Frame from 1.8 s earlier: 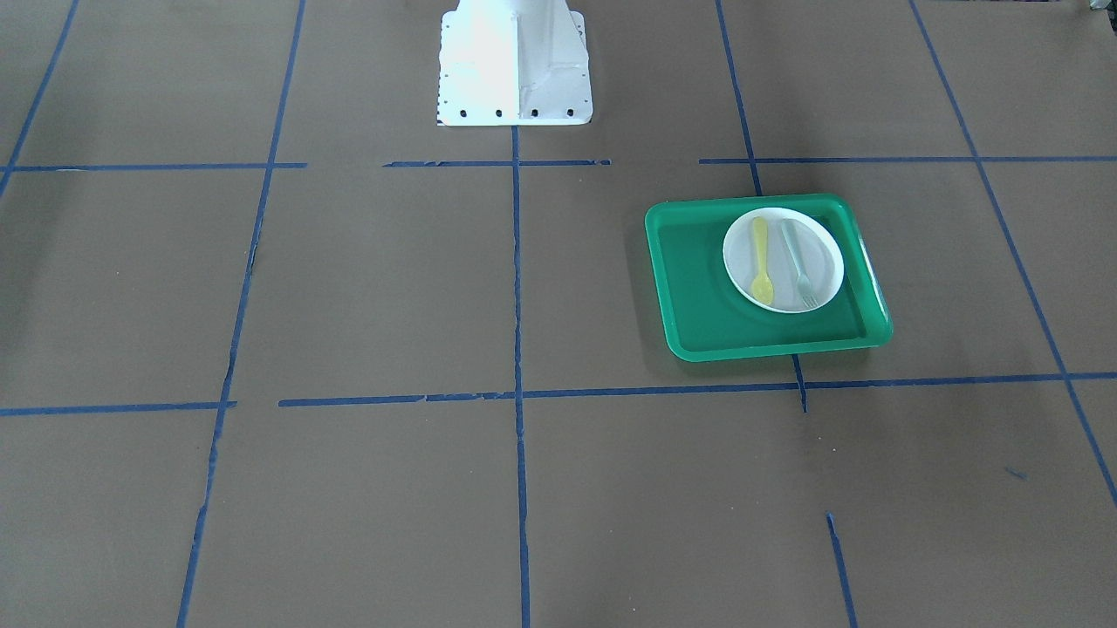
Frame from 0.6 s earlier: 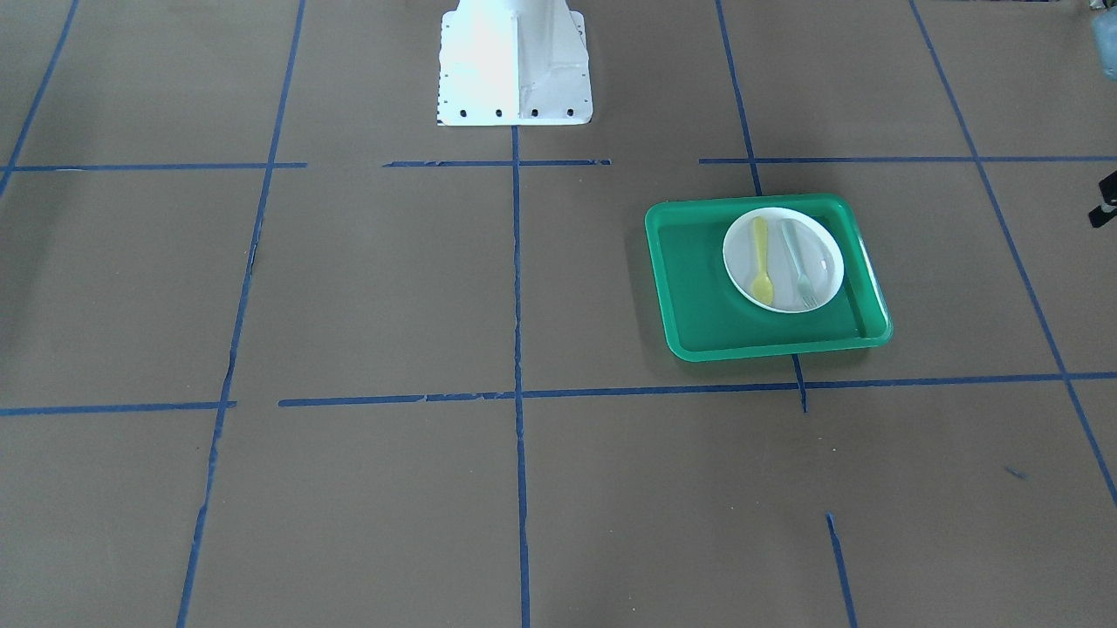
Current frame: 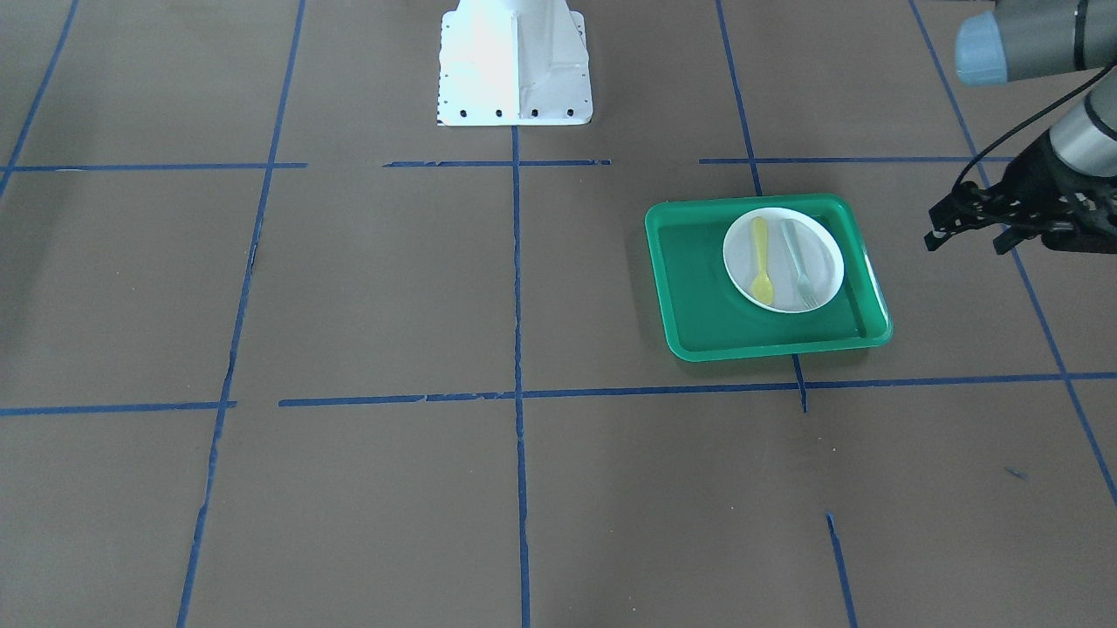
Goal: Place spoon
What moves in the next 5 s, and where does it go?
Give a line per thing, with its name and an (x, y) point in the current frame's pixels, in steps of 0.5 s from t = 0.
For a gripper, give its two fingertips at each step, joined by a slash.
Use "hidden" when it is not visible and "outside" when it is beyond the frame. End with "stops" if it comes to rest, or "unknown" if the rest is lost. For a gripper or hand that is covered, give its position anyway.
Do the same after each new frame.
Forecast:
yellow plastic spoon: (763, 263) (763, 263) (763, 263) (763, 263) (762, 263) (762, 263) (761, 263) (775, 259) (790, 254) (796, 251) (742, 262)
robot's left gripper: (970, 252)/(903, 251) (857, 249)/(796, 253) (808, 260)/(756, 263) (790, 265)/(752, 267) (782, 266)/(746, 268) (780, 268)/(747, 269) (770, 269)/(759, 269) (772, 261)/(763, 261) (817, 249)/(806, 249) (775, 258)/(765, 258) (729, 262)/(719, 263)

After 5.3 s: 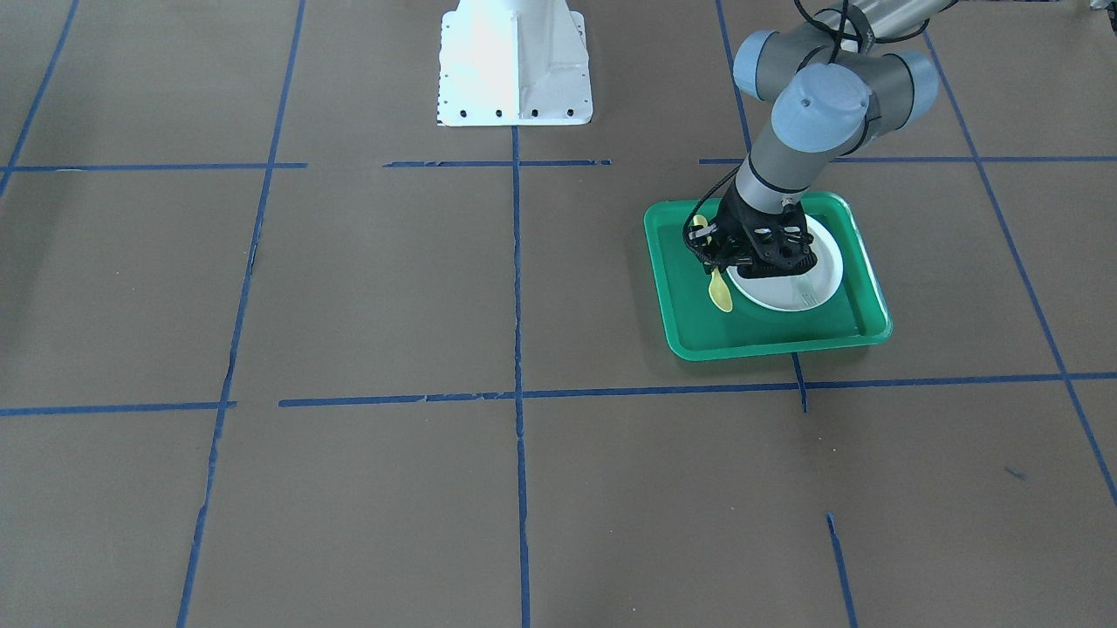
yellow plastic spoon: (714, 269) (700, 265) (695, 264) (694, 266) stops
robot's left gripper: (719, 273)/(710, 274) (702, 269)/(693, 270) (698, 269)/(689, 270) (701, 273)/(690, 273) (731, 272)/(676, 275) (776, 262)/(710, 259) (871, 250)/(795, 243) (1082, 260)/(1000, 252) outside outside outside

